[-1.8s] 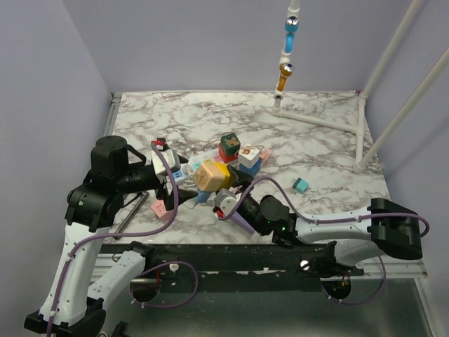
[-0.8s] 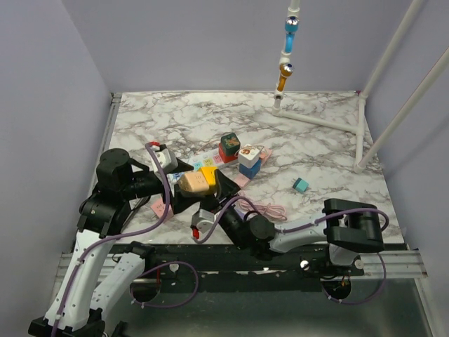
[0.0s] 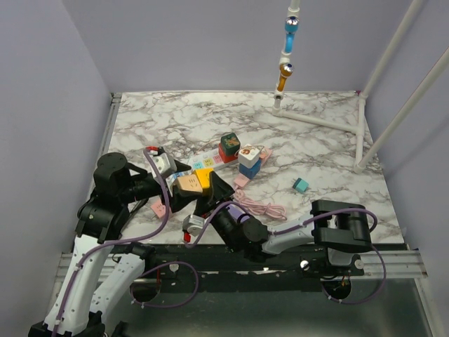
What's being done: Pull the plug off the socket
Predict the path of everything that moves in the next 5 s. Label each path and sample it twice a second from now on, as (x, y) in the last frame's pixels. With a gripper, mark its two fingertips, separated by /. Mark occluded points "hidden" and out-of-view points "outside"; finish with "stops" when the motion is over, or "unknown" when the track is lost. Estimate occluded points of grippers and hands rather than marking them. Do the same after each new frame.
beige cube adapter: (188, 187) (190, 185) (191, 184) (193, 184) (192, 186) (183, 179) (181, 176) (182, 176) (183, 177) (188, 185) (189, 183)
yellow cube socket: (203, 180) (205, 180) (207, 179) (209, 182) (207, 184) (228, 184) (252, 171) (270, 159) hidden hidden (307, 169)
robot's left gripper: (193, 168)/(203, 192) (190, 168)/(202, 197) (193, 174)/(200, 191) (195, 177)/(201, 193) (191, 179)/(198, 195) (181, 170)/(190, 188) (182, 167)/(191, 185) (182, 168)/(191, 186) (183, 169)/(192, 187) (190, 177)/(196, 196) (193, 174)/(199, 194)
robot's right gripper: (197, 183)/(208, 173) (199, 182)/(210, 172) (200, 181)/(212, 171) (204, 184)/(215, 173) (201, 186)/(212, 174) (228, 186)/(239, 176) (242, 163)/(260, 156) (272, 167)/(290, 166) (298, 164)/(313, 171) (301, 166)/(315, 173) (295, 149)/(318, 159)

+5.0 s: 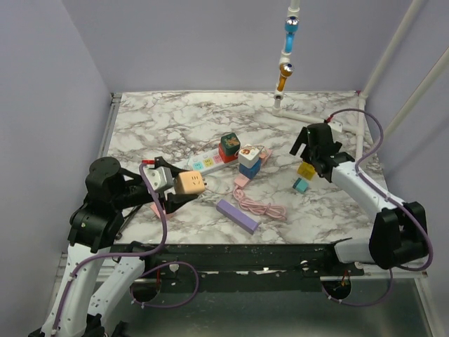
beige cube adapter: (189, 183) (192, 182) (195, 180) (195, 178) (194, 177) (195, 174) (197, 170) (187, 182) (187, 188) (191, 192) hidden
light blue plug: hidden hidden (194, 197) (194, 197) (193, 196) (193, 194) (194, 191) (192, 206) (231, 183) (280, 148) (290, 169)
robot's left gripper: (193, 174)/(199, 193) (189, 159)/(198, 178) (200, 170)/(203, 190) (202, 167)/(204, 188) (202, 166)/(204, 187) (202, 163)/(204, 184) (204, 159)/(205, 178) (194, 167)/(194, 194) (195, 165)/(199, 188) (190, 185)/(196, 202) (189, 207)/(192, 223)
robot's right gripper: (295, 149)/(317, 159) (245, 165)/(261, 155) (226, 194)/(224, 168) (204, 200)/(203, 172) (192, 196)/(191, 188) (191, 196)/(191, 187) (192, 191)/(192, 182) (188, 213)/(190, 207) (232, 152)/(237, 149) (278, 152)/(285, 152) (298, 167)/(304, 171)

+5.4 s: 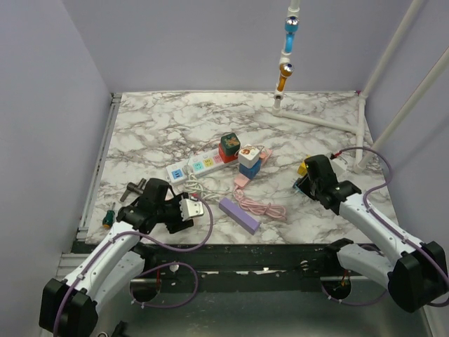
light blue plug: (299, 186) (294, 197) (290, 207) (290, 207) (290, 207) hidden hidden hidden (290, 207) stops
white power strip with coloured sockets: (203, 164) (203, 164) (203, 164) (203, 164) (203, 164) (203, 164) (203, 164) (204, 161) (206, 158) (208, 155) (208, 154)
dark green cube adapter: (230, 143) (230, 143) (230, 143) (230, 143) (230, 143) (230, 143) (230, 143) (232, 141) (235, 137) (239, 135) hidden
bundled white cord: (201, 190) (201, 190) (201, 190) (201, 190) (201, 190) (201, 190) (201, 190) (201, 187) (202, 183) (205, 180) (206, 179)
robot's left gripper: (187, 209)/(190, 224) (185, 203)/(189, 221) (185, 167)/(196, 194) (149, 149)/(168, 161) (146, 152)/(167, 160) (142, 158)/(164, 166) (142, 159)/(163, 167) (146, 162)/(166, 173) (156, 147)/(167, 171) (175, 157)/(175, 180) (184, 158)/(180, 171)
robot's right gripper: (301, 183)/(306, 188) (291, 187)/(308, 204) (282, 156)/(302, 168) (202, 154)/(226, 148) (188, 169)/(202, 163) (182, 173)/(195, 166) (179, 179)/(194, 170) (188, 172)/(189, 171) (190, 163)/(193, 161) (195, 159)/(198, 157) (194, 161)/(197, 159)

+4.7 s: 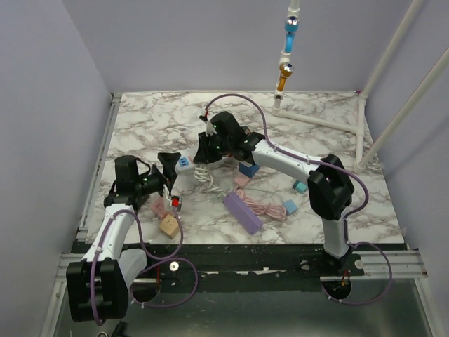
white power strip with coloured sockets: (209, 154) (208, 154) (208, 156) (208, 156) (207, 156) (205, 155) (205, 155) (204, 156) (202, 152) (200, 151) (200, 157)
dark green cube adapter: (241, 135) hidden hidden hidden hidden (237, 131) (237, 132) (237, 135) hidden (234, 135) (230, 138)
purple power strip: (243, 213) (243, 213) (243, 213) (245, 213) (249, 227) (252, 240) stops
bundled white cord: (206, 179) (206, 179) (206, 180) (208, 179) (215, 189) (222, 198) (225, 200) stops
bundled pink cord: (260, 206) (260, 206) (260, 206) (260, 206) (260, 206) (260, 206) (260, 206) (260, 206) (260, 206) (262, 207) (269, 210)
robot's left gripper: (181, 155)/(178, 173) (184, 164)/(182, 175) (185, 169)/(183, 174) (186, 169)/(184, 174) (184, 170)/(182, 176) (184, 166)/(182, 172) (182, 162)/(180, 167) (182, 166)/(181, 170) (177, 157)/(176, 161) (173, 157)/(172, 162) (167, 142)/(164, 162)
robot's right gripper: (195, 162)/(198, 160) (193, 162)/(196, 161) (195, 162)/(198, 160) (198, 159)/(200, 158) (209, 138)/(212, 137) (215, 185)/(218, 184) (194, 181)/(209, 172) (210, 132)/(229, 128) (209, 152)/(227, 149) (210, 159)/(230, 156) (219, 161)/(240, 159)

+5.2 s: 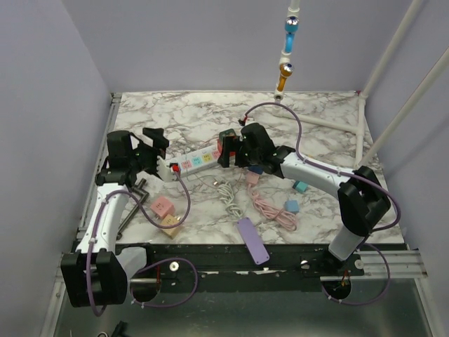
white power strip with coloured sockets: (200, 159) (202, 160) (202, 160) (202, 160) (202, 160) (202, 160) (203, 160) (198, 155) (189, 144) (188, 148) (187, 152)
red cube adapter: (226, 147) (228, 148) (228, 148) (229, 148) (229, 148) (228, 148) (228, 147) (222, 143) (212, 136) stops
pink power strip: (257, 164) (259, 164) (259, 164) (259, 164) (259, 164) (259, 164) (258, 164) (253, 163) (236, 163) (236, 163) hidden
blue cube adapter: (256, 166) (258, 166) (258, 166) (258, 166) (258, 166) (258, 165) (257, 165) (256, 166) (249, 165) hidden (248, 158)
robot's left gripper: (163, 131)/(162, 154) (196, 119)/(200, 145) (209, 139)/(213, 159) (223, 133)/(229, 154) (227, 134)/(233, 153) (224, 140)/(230, 155) (223, 141)/(229, 154) (215, 134)/(222, 147) (208, 124)/(216, 139) stops
robot's right gripper: (220, 160)/(241, 159) (224, 160)/(244, 160) (234, 149)/(253, 148) (244, 144)/(264, 145) (248, 142)/(269, 143) (252, 139)/(273, 140) (253, 141)/(274, 142) (249, 148)/(269, 150) (232, 154)/(249, 157) (212, 160)/(224, 165) (197, 148)/(204, 154)

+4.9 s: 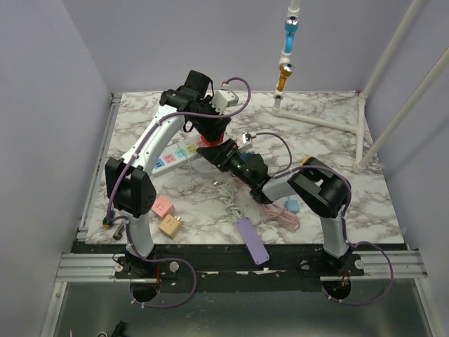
white power strip with coloured sockets: (187, 152) (184, 149) (191, 151) (195, 154) (197, 156) (196, 157) (195, 154) (193, 152) (189, 153) stops
red cube adapter: (213, 137) (209, 133) (214, 132) (216, 134) (217, 136) (216, 134) (216, 130) (212, 127) (209, 127) (208, 126) (206, 125)
dark green cube adapter: hidden hidden hidden hidden (214, 123) (215, 121) (218, 117) (218, 115) (216, 115) (213, 114) (211, 113)
blue cube adapter: (248, 159) (249, 157) (253, 153) (254, 154) (254, 155) (250, 154) (247, 151) (244, 149) (242, 149) stops
robot's left gripper: (209, 127)/(219, 139) (208, 123)/(218, 135) (208, 123)/(220, 136) (202, 120)/(218, 140) (191, 134)/(207, 151) (202, 129)/(217, 145) (200, 129)/(217, 145) (203, 124)/(219, 140) (205, 117)/(220, 134) (204, 119)/(217, 134) (202, 120)/(215, 134)
robot's right gripper: (197, 150)/(205, 156) (190, 143)/(194, 149) (195, 147)/(196, 151) (200, 155)/(202, 158) (200, 150)/(202, 154) (198, 151)/(200, 154) (197, 145)/(198, 149) (192, 144)/(192, 147) (190, 144)/(190, 148) stops

